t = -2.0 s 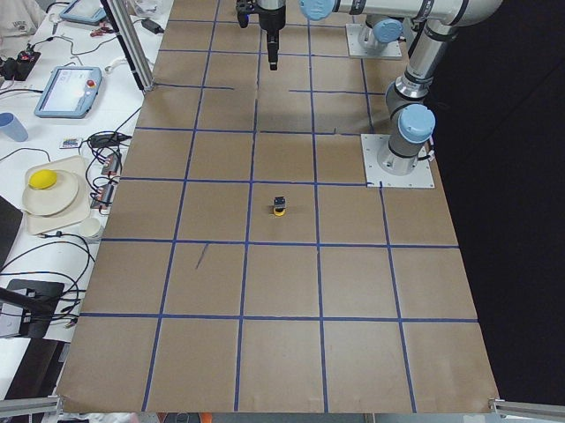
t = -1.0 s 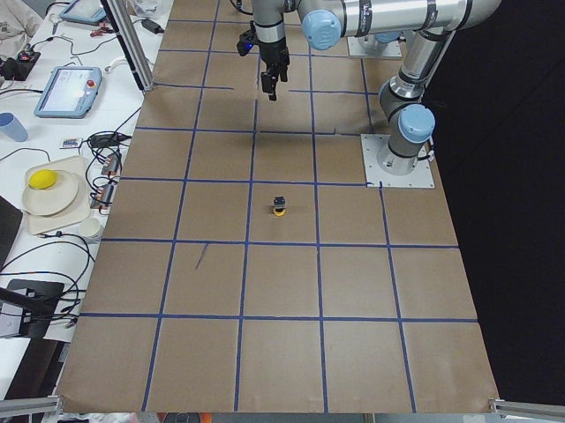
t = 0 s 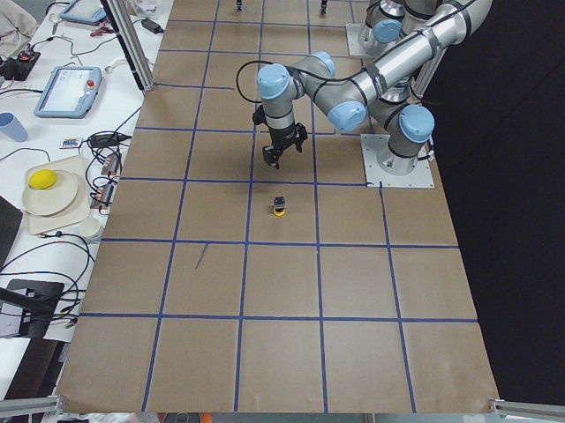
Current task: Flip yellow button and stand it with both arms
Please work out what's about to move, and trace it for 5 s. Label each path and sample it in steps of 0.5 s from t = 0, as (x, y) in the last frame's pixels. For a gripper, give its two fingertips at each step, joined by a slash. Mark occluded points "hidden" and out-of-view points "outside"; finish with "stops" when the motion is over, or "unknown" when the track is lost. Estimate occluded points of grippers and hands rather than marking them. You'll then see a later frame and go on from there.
yellow push button with black body: (279, 206) (279, 206) (279, 206) (279, 206) (279, 206) (275, 198) (271, 188) (271, 153) (275, 102) (278, 51) hidden
robot's left gripper: (279, 169)/(299, 154) (269, 192)/(294, 185) (267, 203)/(292, 200) (267, 204)/(292, 203) (269, 205)/(292, 204) (275, 205)/(287, 204) (270, 196)/(281, 195) (263, 155)/(274, 152) (271, 113)/(279, 105) (278, 63)/(283, 52) (278, 24)/(282, 13)

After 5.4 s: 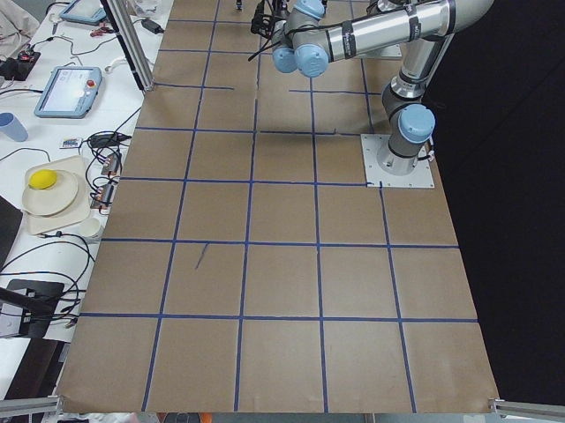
robot's left gripper: (275, 6)/outside (273, 1)/outside (273, 1)/outside (274, 0)/outside (274, 0)/outside (274, 1)/outside (272, 8)/outside (276, 31)/(284, 6) (278, 72)/(287, 48) (271, 114)/(284, 93) (259, 109)/(271, 90)

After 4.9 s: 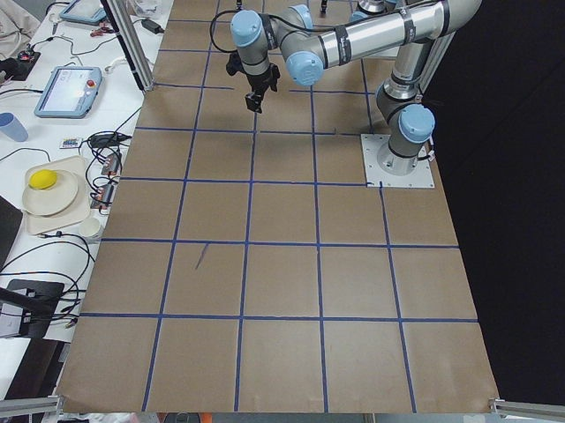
robot's left gripper: (260, 112)/(273, 92) (260, 92)/(267, 73) (264, 84)/(267, 66) (266, 82)/(266, 65) (266, 82)/(266, 65) (266, 82)/(265, 64) (265, 82)/(265, 64) (265, 82)/(265, 64) (263, 77)/(264, 59) (261, 72)/(264, 55) (261, 71)/(264, 54)
robot's right gripper: outside outside outside outside (282, 1)/outside (283, 2)/outside (284, 4)/(277, 2) (288, 0)/outside outside outside outside

